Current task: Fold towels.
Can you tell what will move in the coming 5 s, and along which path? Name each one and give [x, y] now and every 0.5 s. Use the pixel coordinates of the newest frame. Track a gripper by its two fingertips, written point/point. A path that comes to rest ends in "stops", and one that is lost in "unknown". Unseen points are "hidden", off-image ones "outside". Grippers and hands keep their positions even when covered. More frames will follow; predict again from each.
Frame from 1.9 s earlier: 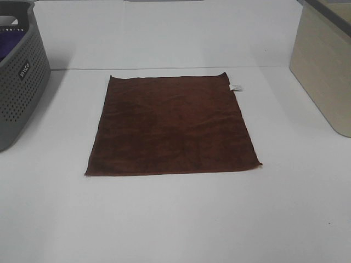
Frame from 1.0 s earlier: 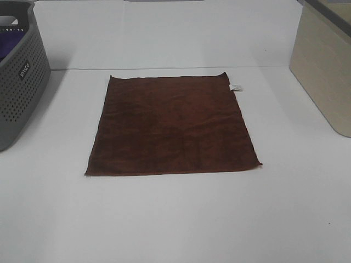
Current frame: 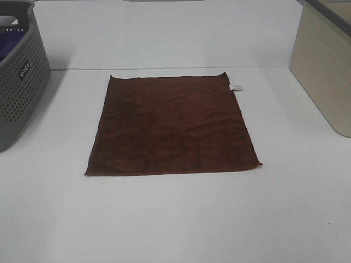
left gripper: outside outside outside outside outside outside outside outside outside [50, 123]/[16, 135] [94, 132]/[56, 146]
right gripper: outside outside outside outside outside outside outside outside outside [300, 126]/[335, 134] [271, 132]/[305, 144]

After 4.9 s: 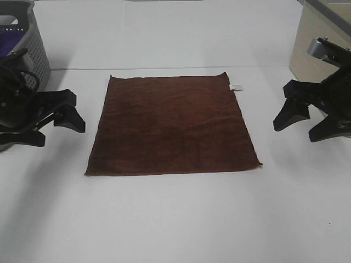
brown towel: [172, 127] [172, 127] [172, 127] [174, 126] [175, 125] [174, 140] [176, 149] [174, 141] [172, 132] [170, 124] [169, 124]
left gripper: [84, 129]/[44, 142] [116, 137]/[85, 154] [107, 129]/[84, 152] [118, 141]/[105, 154] [129, 153]/[126, 156] [120, 180]/[115, 183] [111, 181]/[107, 184] [115, 157]/[110, 161] [118, 134]/[113, 137] [122, 111]/[115, 116] [128, 106]/[95, 116]
right gripper: [275, 128]/[310, 139] [263, 141]/[290, 158] [259, 136]/[285, 152] [248, 146]/[263, 155] [236, 157]/[241, 159] [252, 172]/[256, 175] [258, 186]/[263, 189] [247, 160]/[252, 163] [237, 134]/[241, 136] [226, 109]/[233, 112] [217, 103]/[248, 116]

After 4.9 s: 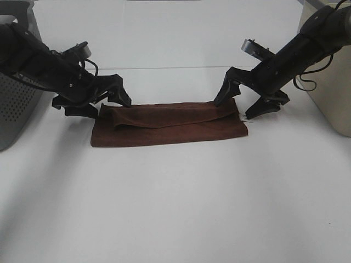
brown towel: [169, 124] [169, 124] [156, 121] [142, 117] [148, 114] [168, 113] [169, 116] stops
left gripper: [131, 104]/[98, 115] [114, 115]/[76, 127] [102, 109]/[77, 117] [91, 101]/[80, 106] [118, 91]/[114, 94] [175, 83]/[166, 87] [206, 87]/[175, 101] [172, 48]/[139, 59] [135, 55]/[101, 61] [128, 59]/[93, 62] [127, 59]/[92, 62]
right gripper: [216, 104]/[247, 116] [225, 102]/[259, 114] [226, 103]/[261, 114] [227, 104]/[262, 114] [228, 105]/[263, 114] [227, 104]/[262, 114] [224, 101]/[258, 113] [198, 82]/[228, 102] [148, 73]/[177, 92] [125, 92]/[159, 105] [160, 92]/[193, 103]

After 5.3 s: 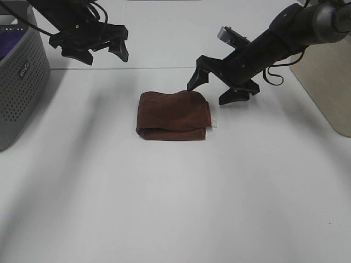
left gripper: [127, 59]/[92, 62] [125, 66]/[89, 68] outside outside outside outside outside outside outside outside outside
right gripper: [189, 89]/[220, 102] [204, 84]/[238, 93] [245, 83]/[288, 86] [289, 83]/[340, 78] [348, 155]/[350, 164] outside outside outside outside outside outside

